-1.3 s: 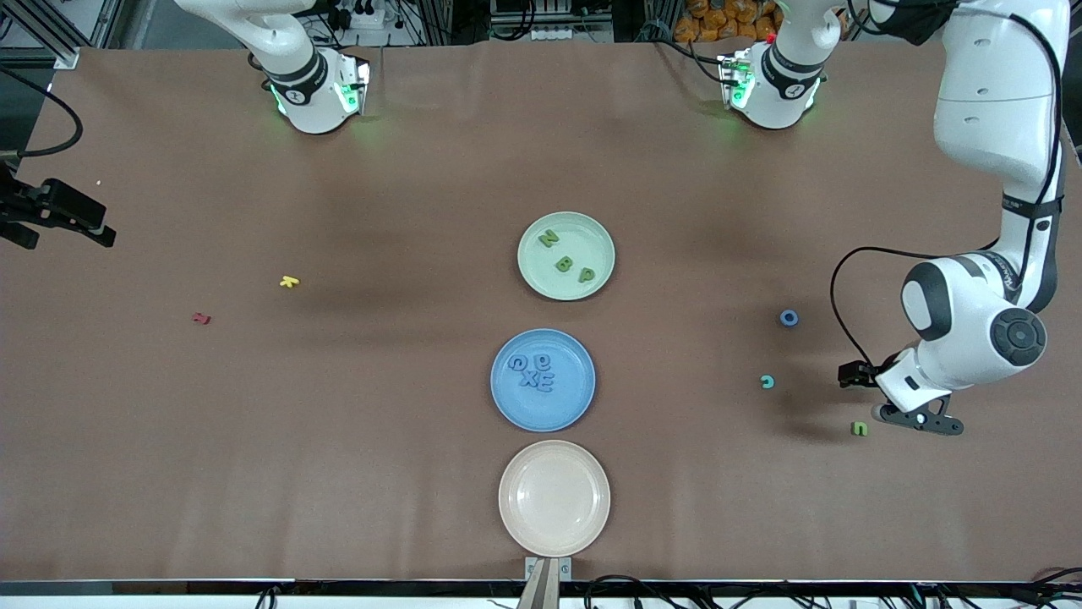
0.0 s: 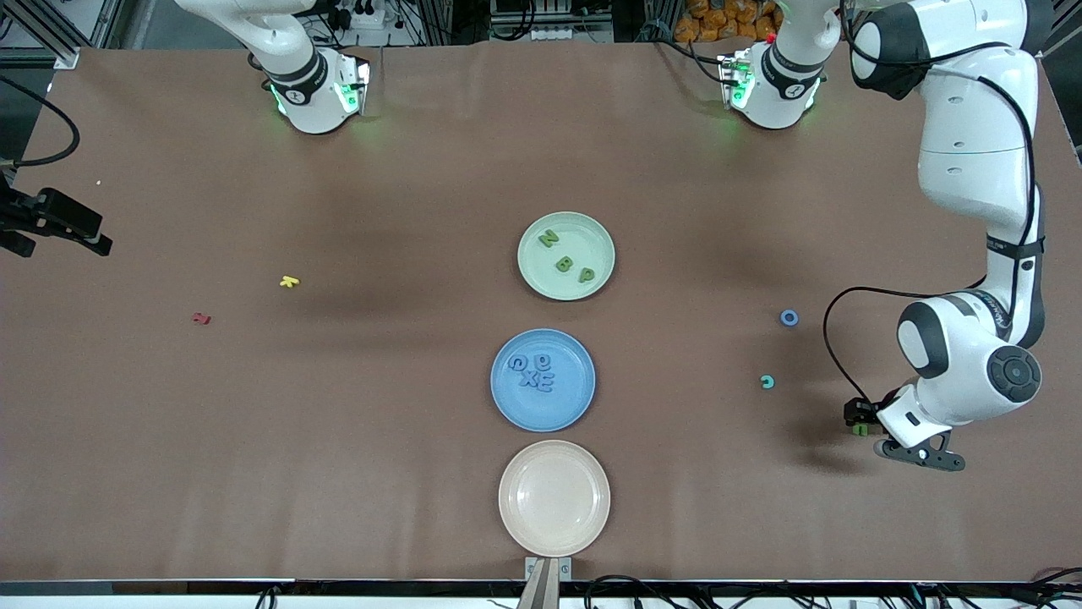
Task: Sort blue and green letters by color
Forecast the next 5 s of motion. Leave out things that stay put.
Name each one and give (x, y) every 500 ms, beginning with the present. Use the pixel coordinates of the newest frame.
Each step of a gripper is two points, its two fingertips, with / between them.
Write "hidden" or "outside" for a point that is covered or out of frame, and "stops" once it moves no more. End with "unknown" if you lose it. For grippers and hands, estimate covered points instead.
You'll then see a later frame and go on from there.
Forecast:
small green letter: (859, 430) (859, 430) (852, 430) (831, 422) (778, 392) (737, 374) hidden hidden hidden hidden hidden
robot's left gripper: (849, 422)/(884, 429) (855, 426)/(873, 429) (854, 428)/(867, 431) (827, 420)/(840, 423) (769, 389)/(782, 390) (689, 352)/(702, 351) (633, 321)/(645, 319) (578, 284)/(590, 281) (571, 259)/(583, 256) (565, 257)/(589, 249) (567, 273)/(608, 260)

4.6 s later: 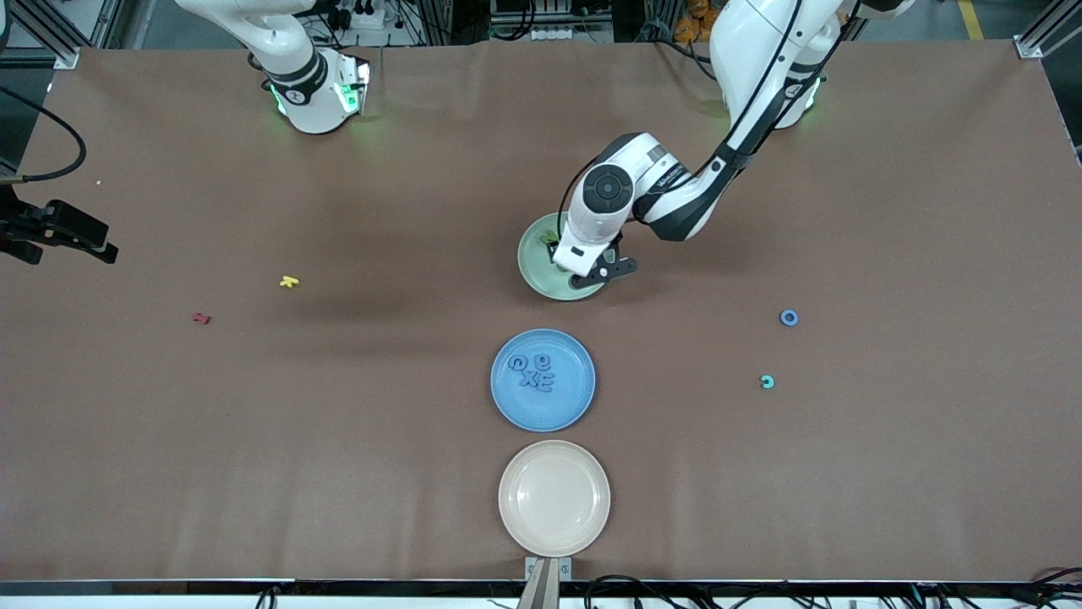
robot's left gripper: (562, 258)/(593, 249) (574, 280)/(617, 268) (617, 297)/(665, 288) (703, 312)/(760, 309) (782, 293)/(845, 286) (856, 267)/(927, 258) (896, 256)/(969, 245) (913, 245)/(984, 233) (914, 238)/(985, 228) (932, 238)/(1004, 227) (930, 236)/(1003, 227)

